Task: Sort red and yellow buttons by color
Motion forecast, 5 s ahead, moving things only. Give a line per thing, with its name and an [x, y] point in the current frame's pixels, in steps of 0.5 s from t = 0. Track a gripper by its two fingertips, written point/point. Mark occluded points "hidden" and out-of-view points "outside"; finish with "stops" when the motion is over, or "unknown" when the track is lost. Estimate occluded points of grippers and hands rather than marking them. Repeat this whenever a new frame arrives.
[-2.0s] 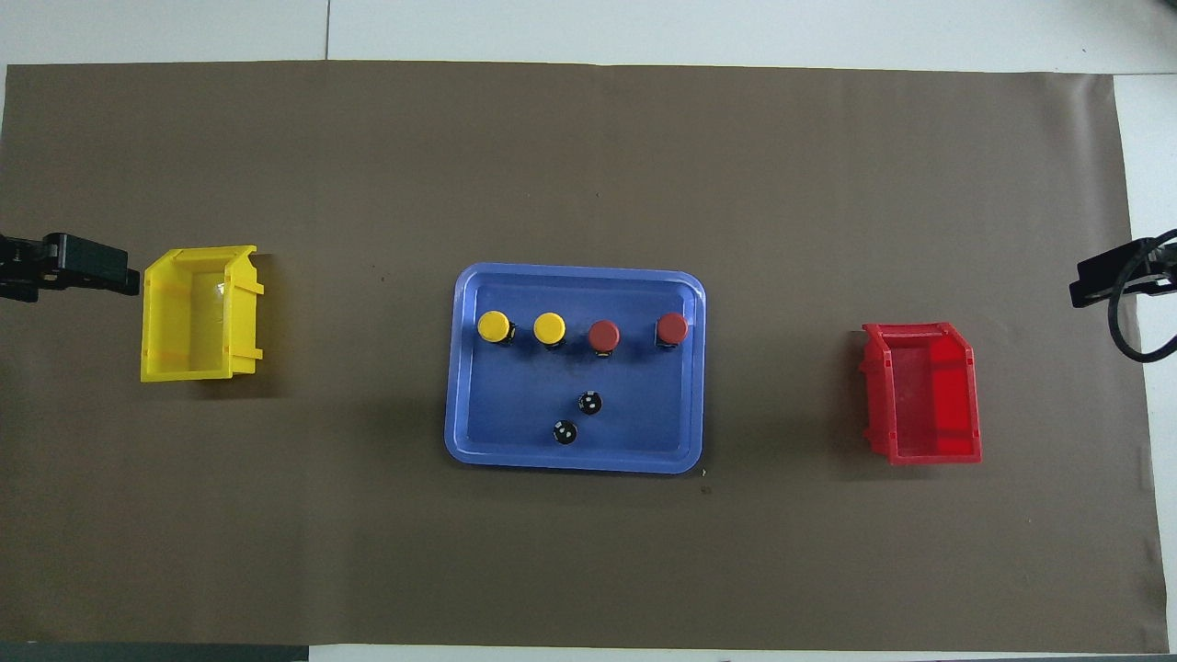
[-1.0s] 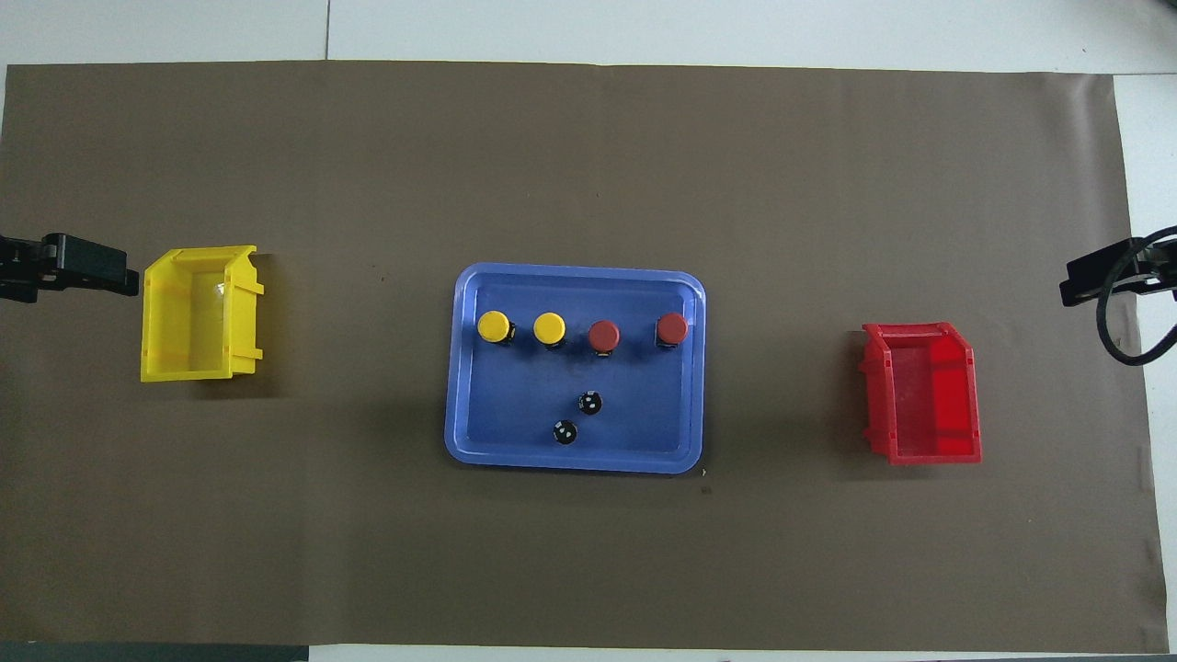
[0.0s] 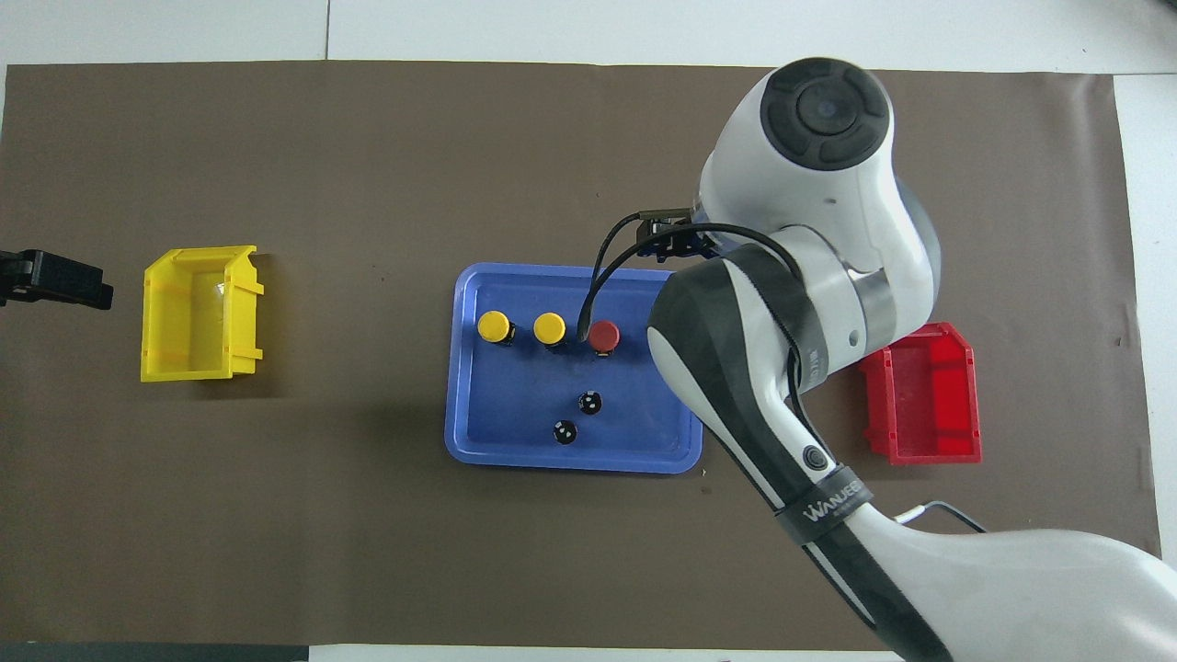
red push button: hidden [671, 331] [671, 331] hidden hidden [688, 316] [835, 327] [922, 371] [937, 399] [930, 408] [925, 414]
robot's left gripper: [98, 296]/outside [97, 296]/outside [96, 295]/outside [96, 295]/outside [94, 295]/outside [91, 294]/outside [177, 252]/[81, 262] [436, 270]/[361, 284] [506, 313]/[437, 325] [514, 316]/[452, 327] [515, 320]/[468, 329]
robot's right gripper: [746, 251]/[667, 251] [726, 297]/[657, 296] [711, 319]/[648, 319] [701, 324]/[645, 330] [694, 325]/[652, 331] [702, 311]/[672, 315] [864, 307]/[831, 311] [964, 365]/[932, 372] [963, 394]/[933, 401] [945, 403]/[916, 409] [942, 406]/[909, 413]

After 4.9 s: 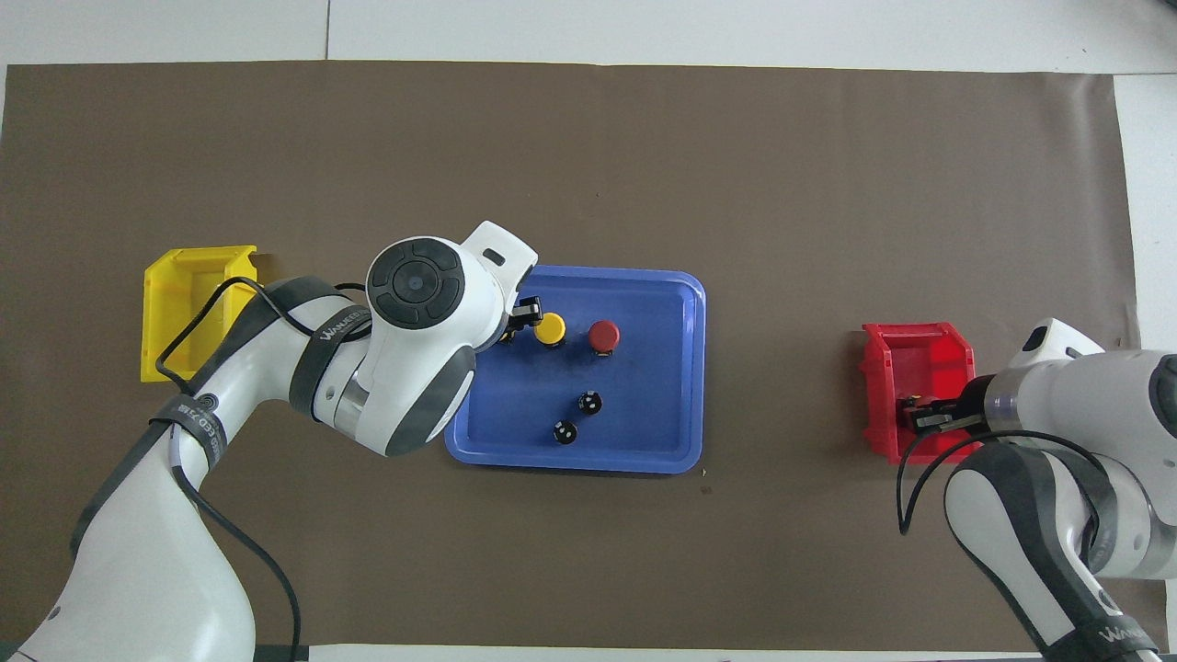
red push button: [603, 338] [603, 338] [603, 338] [603, 338] hidden hidden hidden hidden hidden hidden [824, 283]
yellow push button: hidden hidden [370, 276] [199, 262] [142, 278] [168, 316] [185, 334] [193, 336] stops
robot's left gripper: [517, 319]/[467, 329] [506, 320]/[478, 327] [385, 264]/[351, 273] [168, 244]/[131, 250] [148, 262]/[114, 267] [169, 312]/[137, 319] [193, 325]/[163, 333] [204, 333]/[174, 341] [206, 293]/[131, 308] [154, 285]/[68, 284] [129, 292]/[30, 285]
robot's right gripper: [939, 407]/[911, 414] [957, 398]/[906, 410] [980, 344]/[920, 356] [753, 281]/[687, 282] [629, 298]/[573, 298] [633, 306]/[579, 307] [633, 313]/[583, 314] [630, 319]/[583, 320] [627, 328]/[591, 329] [633, 315]/[603, 316] [911, 269]/[875, 274]

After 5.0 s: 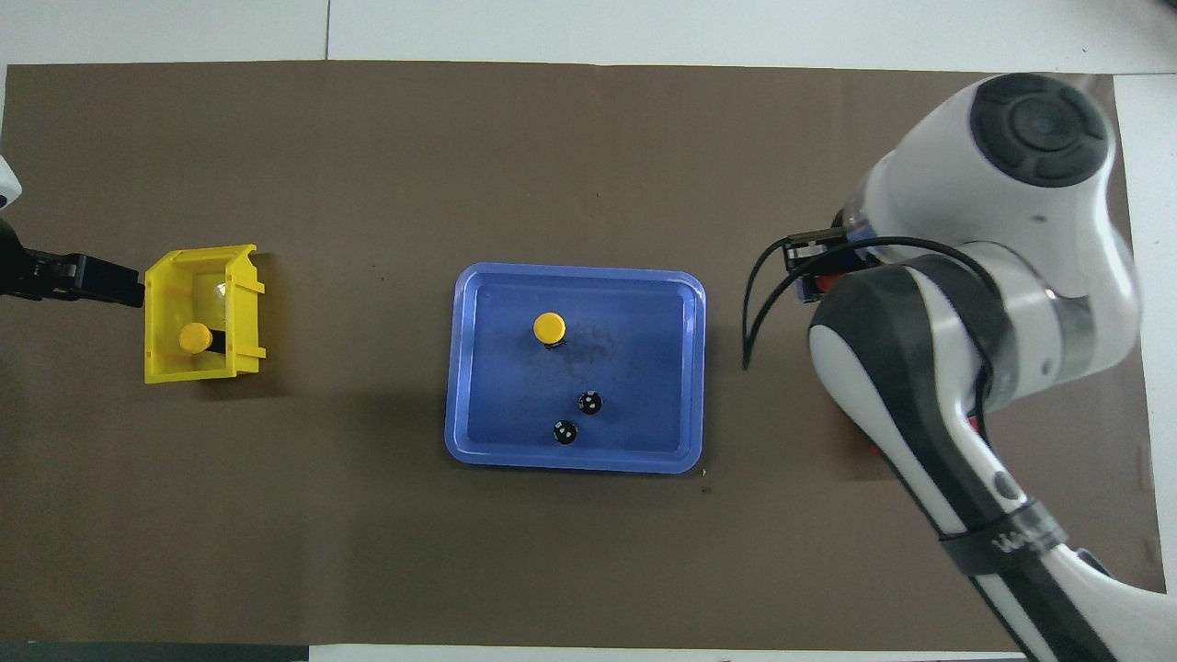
red push button: [824, 283] [872, 320] [920, 357] [925, 368] stops
yellow push button: [550, 329] [550, 329] [550, 329] hidden hidden hidden hidden [346, 248] [163, 220] [163, 238] [170, 270]
robot's left gripper: [131, 291]/[33, 284] [340, 279]/[250, 287] [538, 314]/[462, 327] [579, 332]/[508, 344] [586, 324]/[521, 336] [571, 324]/[533, 331] [564, 322]/[534, 328] [381, 242]/[347, 249] [167, 211]/[131, 214] [163, 227]/[130, 228] [173, 264]/[142, 264]
robot's right gripper: [927, 271]/[891, 276] [960, 310]/[928, 315] [957, 343]/[927, 348] [952, 354]/[923, 359] [942, 362]/[913, 367] [938, 362]/[909, 367] [953, 357]/[901, 367] [1000, 322]/[927, 336] [1129, 280]/[1033, 293] outside/[1085, 290] outside/[1087, 287]

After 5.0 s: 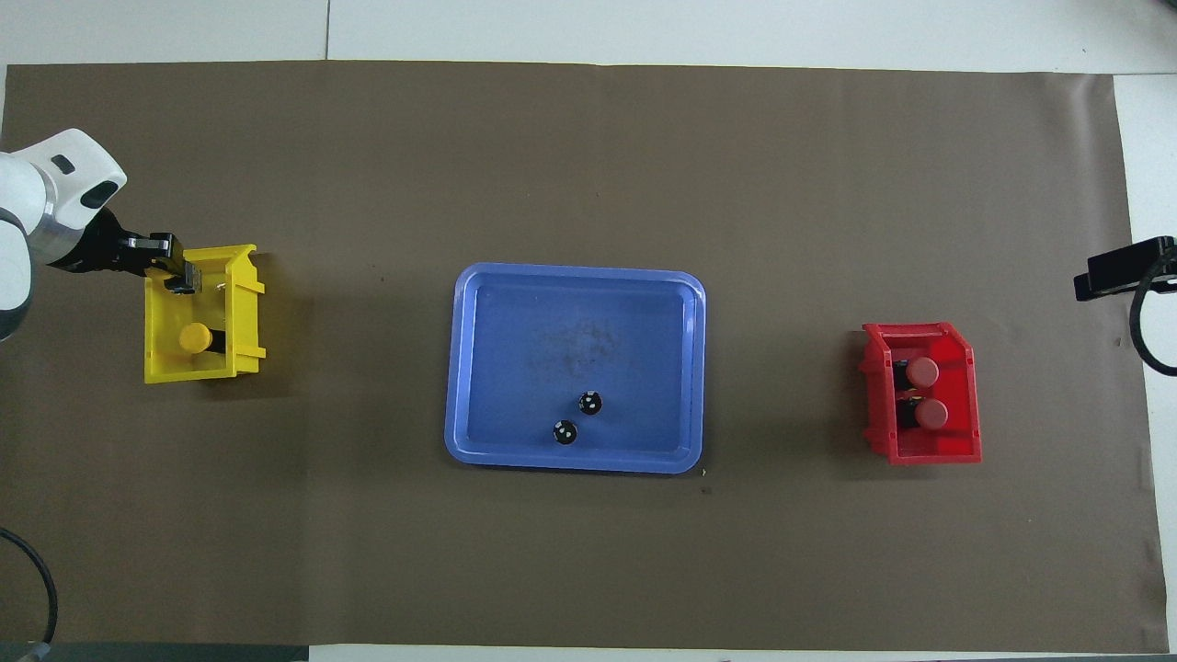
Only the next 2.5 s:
yellow push button: [171, 272] [183, 283] [192, 289] stops
robot's left gripper: [174, 265]/[142, 265] [190, 276]/[159, 275] [202, 283]/[171, 283] [213, 284]/[171, 283] [193, 263]/[130, 262] [150, 240]/[66, 237]

